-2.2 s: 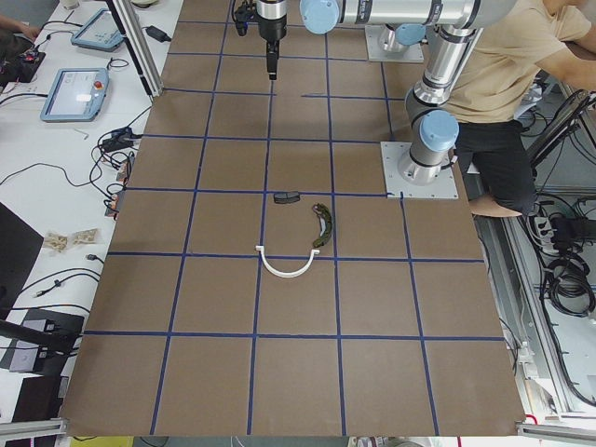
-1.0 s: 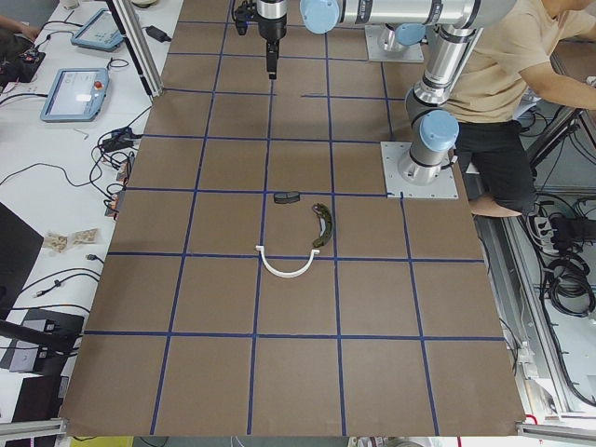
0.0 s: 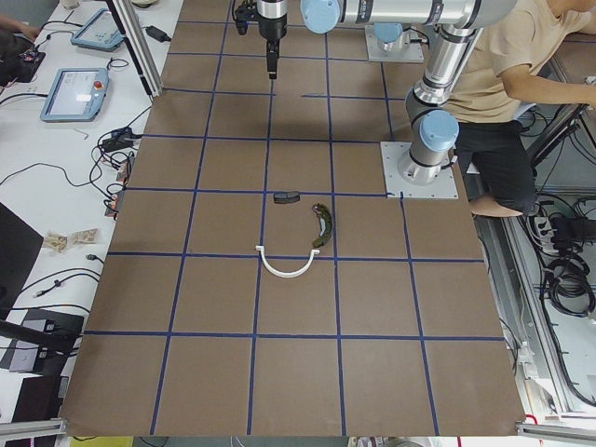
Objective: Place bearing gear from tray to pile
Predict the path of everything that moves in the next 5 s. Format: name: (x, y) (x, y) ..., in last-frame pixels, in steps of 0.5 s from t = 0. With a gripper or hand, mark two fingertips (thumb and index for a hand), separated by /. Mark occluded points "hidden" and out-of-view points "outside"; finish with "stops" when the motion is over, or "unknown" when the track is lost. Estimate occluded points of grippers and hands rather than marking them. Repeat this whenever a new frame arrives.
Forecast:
hand on the left: outside outside (594, 119)/(594, 131) (594, 127)/(594, 139) outside outside outside (593, 108)/(594, 121) (593, 107)/(594, 120) stops
robot's right gripper: outside outside outside outside outside outside outside outside outside (283, 8)/(284, 5) (272, 62)/(275, 59)

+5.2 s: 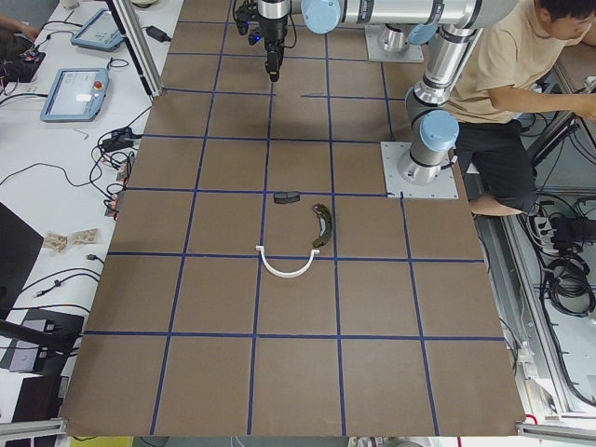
small black bearing gear: hidden (288, 93) (288, 93) (288, 93) (288, 93) (288, 94) (288, 96) (288, 99) (279, 118) (271, 136) (264, 156)
hand on the left: (594, 103)/(594, 115) (594, 105)/(594, 116) (594, 106)/(594, 117) (594, 106)/(594, 118) outside outside outside outside outside outside (539, 118)/(542, 127)
robot's left gripper: (274, 79)/(275, 60) (274, 79)/(275, 60) (272, 80)/(273, 60) (263, 71)/(264, 51) (269, 77)/(270, 60) (280, 91)/(279, 77) (288, 98)/(285, 84) (289, 100)/(288, 90) (286, 95)/(286, 91) (273, 111)/(273, 106) (266, 164)/(268, 159)
robot's right gripper: (274, 78)/(276, 76) (272, 83)/(277, 77) (264, 42)/(269, 32) outside outside outside outside outside outside outside outside

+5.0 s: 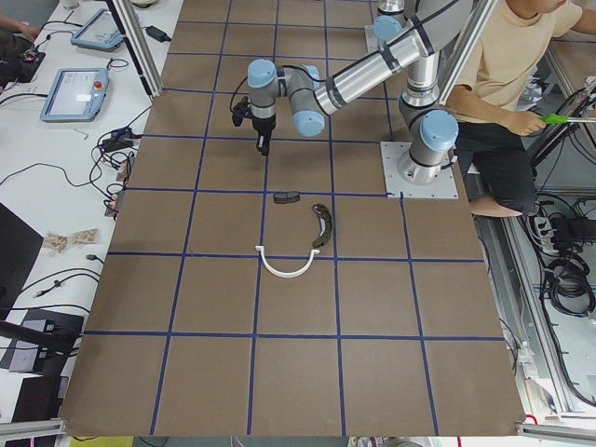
small black bearing gear: (264, 153) (271, 185) (279, 214) stops
green-handled reacher tool: (568, 119) (526, 155) (489, 189) (496, 195) (504, 200) (506, 200) (504, 196) (503, 196) (501, 193) (498, 188) (495, 183)
hand on the left: (541, 116)/(545, 126) (516, 128)/(514, 139) (494, 140)/(487, 152) (508, 154)/(507, 164) (522, 168)/(527, 176) (525, 170)/(529, 177) (520, 164)/(519, 171) (519, 163)/(516, 171) (517, 159)/(517, 168) (511, 152)/(516, 160) (506, 145)/(516, 152)
hand on the right: outside outside (489, 115)/(485, 126) (484, 130)/(479, 140) (478, 146)/(473, 154) (476, 154)/(471, 161) (475, 157)/(471, 165) (475, 159)/(471, 167) (477, 162)/(474, 170) (480, 164)/(479, 174) (484, 167)/(484, 178)
robot's left gripper: (266, 158)/(267, 153) (277, 208)/(278, 202) (279, 217)/(282, 201) (268, 186)/(272, 167) (274, 144)/(277, 127) (272, 105)/(272, 89) (265, 92)/(267, 77) (270, 98)/(272, 84) (272, 100)/(273, 90) (270, 96)/(271, 91) (267, 93)/(268, 89)
robot's right gripper: outside (281, 28)/(283, 26) (275, 75)/(278, 72) (268, 87)/(273, 84) (249, 48)/(259, 39) outside outside outside outside stops

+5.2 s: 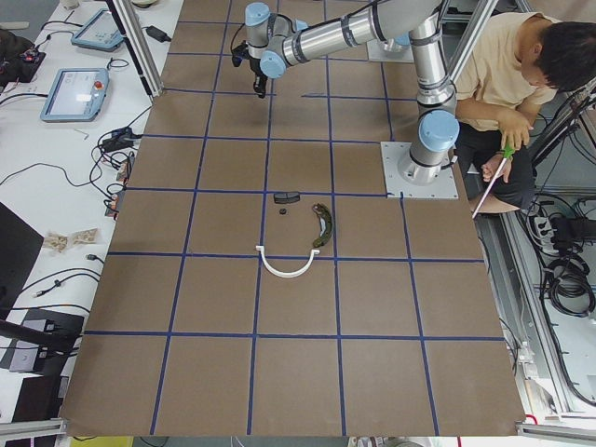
small black bearing gear: (262, 96) (260, 137) (260, 170) (263, 189) (267, 208) (269, 221) stops
green-handled reacher tool: (494, 181) (495, 205) (494, 220) (491, 215) (487, 210) (485, 205) (484, 201) (482, 197) stops
hand on the left: (504, 142)/(516, 149) (497, 144)/(498, 155) (492, 148)/(486, 161) (491, 152)/(484, 166) (490, 156)/(483, 171) (489, 160)/(482, 174) stops
hand on the right: (485, 168)/(486, 180) (486, 168)/(485, 179) (487, 169)/(484, 179) (487, 170)/(485, 182) (488, 171)/(485, 185) (496, 163)/(495, 176) (523, 136)/(525, 141) (549, 109)/(555, 106) (567, 90)/(577, 82) stops
robot's left gripper: (263, 96)/(264, 92) (258, 131)/(260, 127) (266, 192)/(268, 187) (269, 217)/(271, 211) (266, 224)/(271, 212) (246, 180)/(255, 164) (253, 116)/(259, 100) (269, 81)/(274, 63) (277, 78)/(281, 60) stops

